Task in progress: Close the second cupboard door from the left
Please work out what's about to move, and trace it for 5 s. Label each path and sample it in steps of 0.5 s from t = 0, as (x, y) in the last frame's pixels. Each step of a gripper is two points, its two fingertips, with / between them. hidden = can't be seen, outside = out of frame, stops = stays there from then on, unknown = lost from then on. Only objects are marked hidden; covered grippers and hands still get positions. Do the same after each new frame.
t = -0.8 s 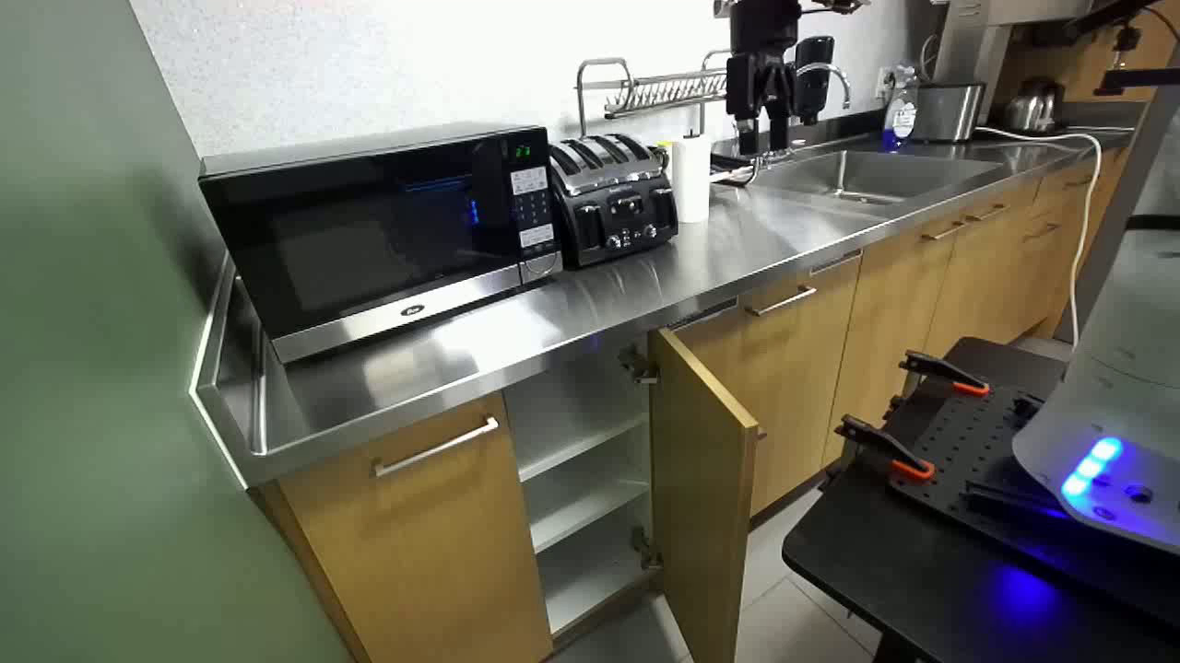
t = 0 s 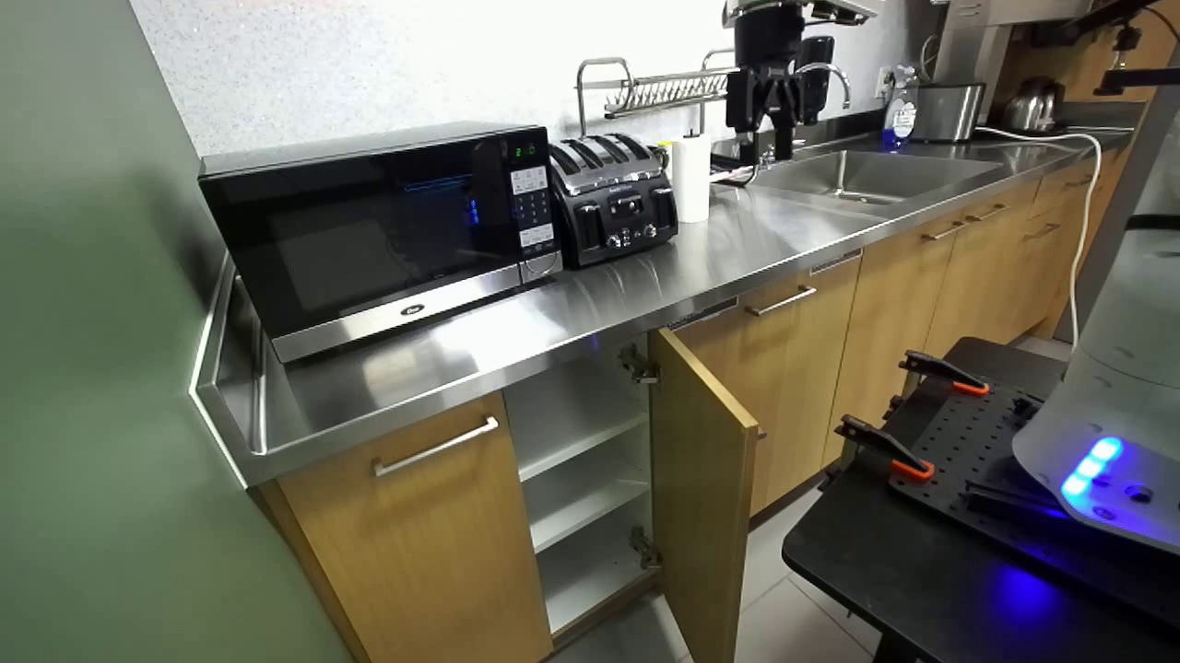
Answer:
wooden cupboard door with metal handle: (701, 501) (701, 501) (701, 501) (701, 501) (701, 501) (701, 501) (701, 501) (695, 504) (661, 507) (628, 504) (610, 500)
gripper: (780, 159)/(749, 165) (804, 240)/(758, 244) (805, 251)/(758, 254) (797, 294)/(760, 289) (755, 340)/(752, 338) (754, 372)/(753, 372) (750, 376)/(750, 375) (724, 391)/(723, 391) (677, 414)/(677, 414) (627, 408)/(626, 407) (602, 392)/(602, 391)

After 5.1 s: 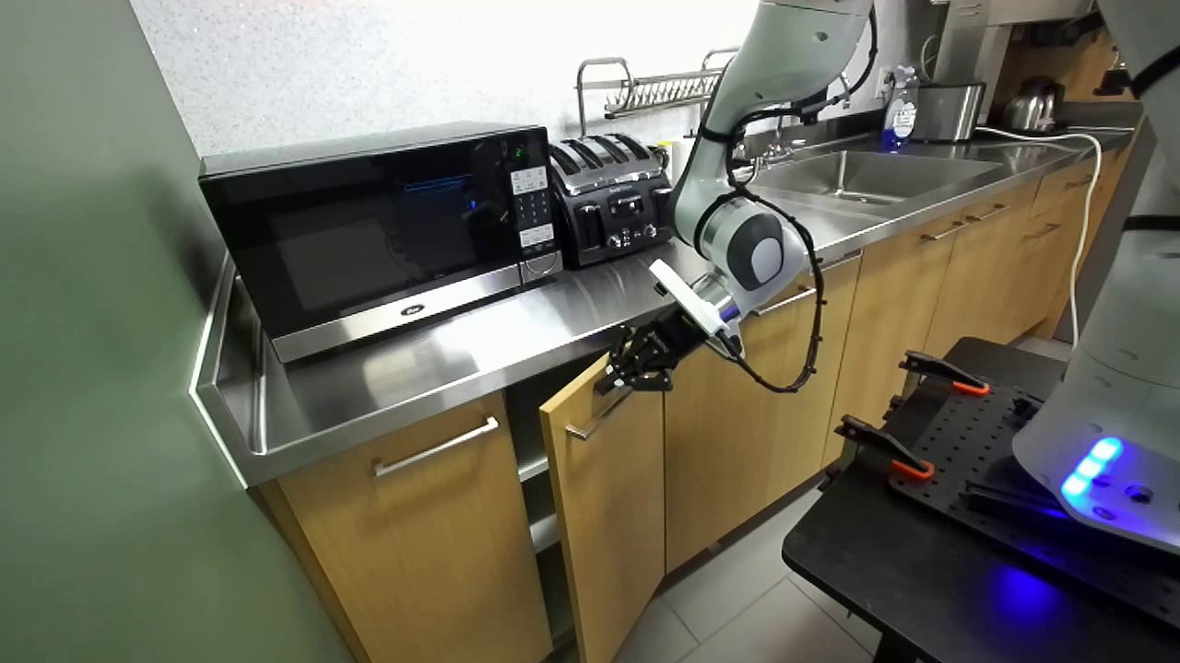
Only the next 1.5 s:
gripper: (602, 392)/(602, 392) (593, 388)/(593, 387) (585, 388)/(585, 388) (644, 371)/(643, 370)

